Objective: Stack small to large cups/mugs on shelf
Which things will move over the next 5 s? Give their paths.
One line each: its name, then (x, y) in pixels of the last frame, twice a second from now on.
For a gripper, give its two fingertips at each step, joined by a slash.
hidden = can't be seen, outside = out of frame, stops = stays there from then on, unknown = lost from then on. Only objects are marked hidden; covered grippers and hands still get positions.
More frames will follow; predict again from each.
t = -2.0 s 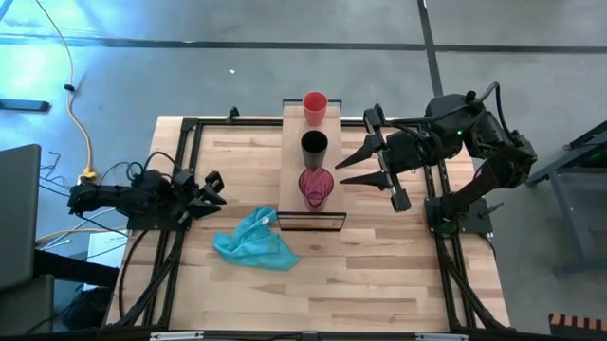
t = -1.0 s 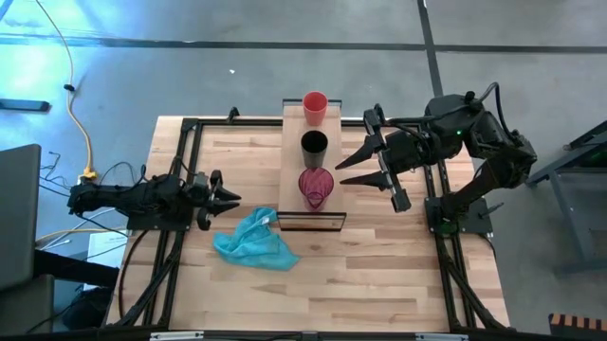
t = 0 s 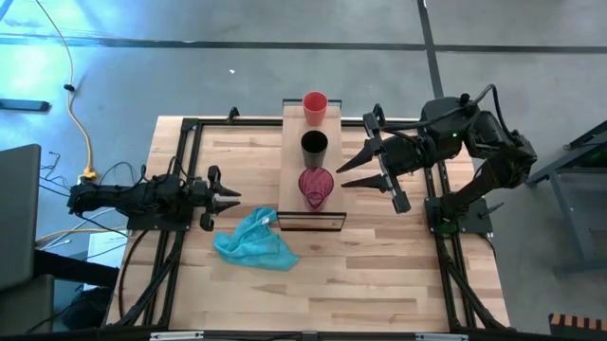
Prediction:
robot's right gripper: (342, 185)/(338, 173) (346, 188)/(342, 176) (388, 155)/(386, 142) (436, 144)/(433, 133) (483, 130)/(480, 118) (495, 138)/(495, 125) (499, 135)/(499, 124) (506, 111)/(509, 104) (498, 117)/(500, 111) (455, 149)/(456, 142) (446, 171)/(445, 165)

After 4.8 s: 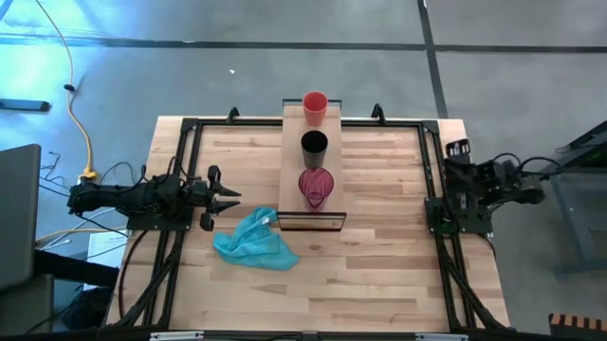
robot's right gripper: (447, 166)/(446, 159) (446, 178)/(443, 171) (421, 183)/(419, 177) (408, 185)/(406, 180) (401, 191)/(398, 186) (389, 195)/(387, 191) (382, 202)/(380, 198) (381, 201)/(380, 196) (381, 198)/(380, 193) (382, 203)/(381, 197) (380, 195)/(380, 189)

